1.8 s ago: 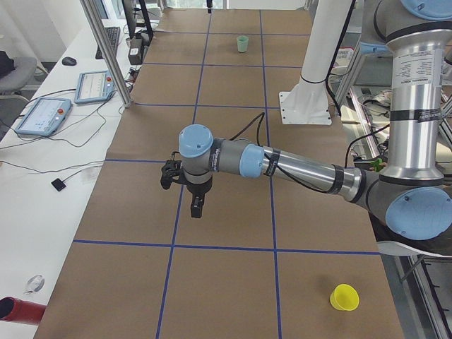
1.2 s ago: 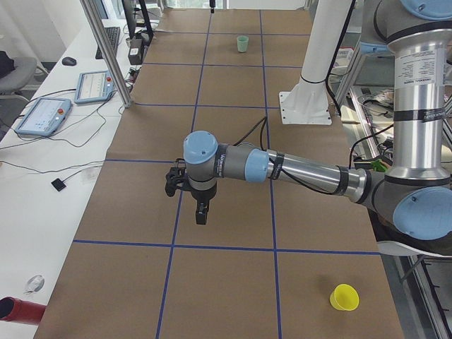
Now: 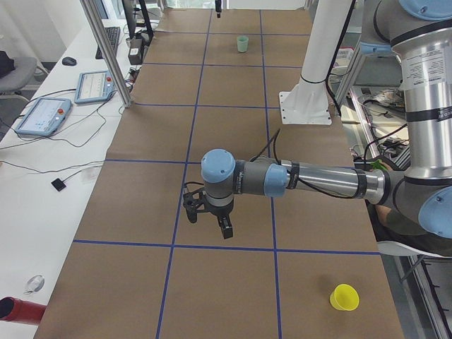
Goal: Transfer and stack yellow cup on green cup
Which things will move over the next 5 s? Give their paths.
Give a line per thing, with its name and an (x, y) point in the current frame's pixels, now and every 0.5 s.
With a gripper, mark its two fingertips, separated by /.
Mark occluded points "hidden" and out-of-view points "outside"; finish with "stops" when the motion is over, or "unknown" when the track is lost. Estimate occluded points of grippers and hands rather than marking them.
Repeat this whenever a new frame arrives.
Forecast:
left gripper: (227, 238)/(226, 227) (248, 251)/(253, 245) (258, 260)/(272, 258) (250, 262)/(273, 262) (254, 265)/(281, 264) (275, 272)/(300, 262) (289, 280)/(312, 267) (301, 285)/(323, 270) (312, 292)/(332, 274) (320, 300)/(338, 281) (325, 303)/(342, 283)
right gripper: (218, 18)/(218, 15) (219, 21)/(219, 18) (220, 24)/(220, 21) (222, 28)/(222, 25) (222, 30)/(222, 27) stops

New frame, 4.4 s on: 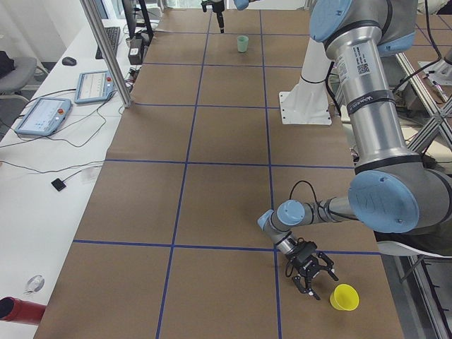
yellow cup: (344, 297) (344, 297) (344, 297) (345, 300) (347, 304) (345, 309) (338, 318) (331, 326) (308, 322) (249, 286) (194, 247)
left gripper: (319, 299)/(338, 280) (324, 302)/(341, 282) (329, 305)/(345, 284) (334, 309)/(347, 287) (338, 314)/(348, 289) (337, 318)/(347, 294) (327, 325)/(343, 305) (316, 331)/(339, 315) (292, 323)/(318, 314) (237, 281)/(260, 285) (188, 237)/(206, 252)

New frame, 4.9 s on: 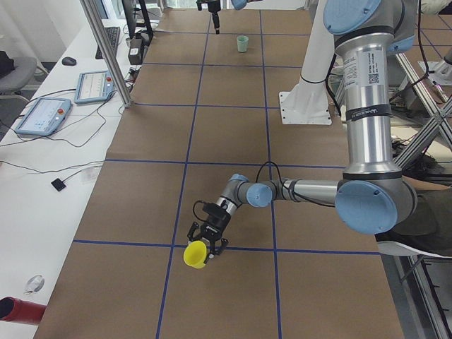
yellow cup: (196, 254) (184, 185) (175, 120) (190, 104) (205, 88) (220, 73) (220, 73) (221, 74) (222, 74) (222, 74) (219, 68)
left gripper: (189, 244)/(208, 260) (182, 177)/(190, 191) (176, 113)/(174, 126) (190, 97)/(188, 110) (203, 80)/(202, 95) (216, 65)/(215, 81) stops
right gripper: (218, 34)/(218, 31) (213, 35)/(213, 33) (209, 37)/(209, 34) (210, 42)/(210, 39) (210, 47)/(210, 44) (211, 52)/(211, 48) (215, 58)/(215, 55) (217, 62)/(217, 59) (220, 66)/(220, 63) (221, 67)/(221, 64) (219, 61)/(219, 59)

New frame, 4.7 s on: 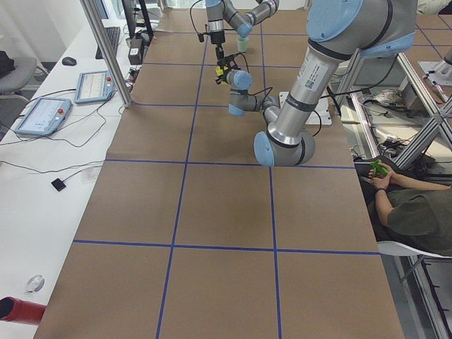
yellow cup: (222, 74) (218, 65) (213, 56) (208, 47) (221, 40) (235, 32) (242, 31) (243, 34) (242, 39) stops
left gripper: (219, 66)/(218, 82) (218, 65)/(216, 83) (218, 65)/(215, 83) (217, 65)/(214, 84) (215, 70)/(212, 89) (213, 75)/(209, 94) (213, 78)/(209, 96) (213, 78)/(209, 96) (214, 77)/(210, 96) (203, 89)/(199, 107) (179, 113)/(175, 128)
right gripper: (222, 67)/(222, 64) (217, 58)/(217, 56) (213, 50)/(213, 47) (208, 41)/(208, 39) (222, 35)/(222, 32) (236, 28)/(236, 26) (244, 26)/(244, 24) (244, 28)/(244, 26) (244, 29)/(244, 26) (238, 29)/(238, 26) (225, 28)/(225, 24)

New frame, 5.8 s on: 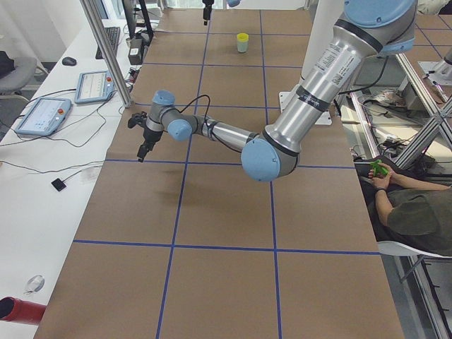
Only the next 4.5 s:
left gripper: (143, 151)/(140, 162) (146, 171)/(143, 181) (149, 190)/(146, 201) (152, 209)/(149, 220) (156, 208)/(153, 218) (159, 206)/(156, 216) (161, 205)/(158, 215) stops
right gripper: (206, 25)/(206, 23) (204, 21)/(204, 18) (202, 16)/(202, 13) (201, 11)/(201, 8) (203, 11)/(203, 9) (205, 12)/(205, 9) (205, 14)/(205, 11) (205, 16)/(205, 13) (205, 19)/(205, 16) (205, 20)/(205, 17)

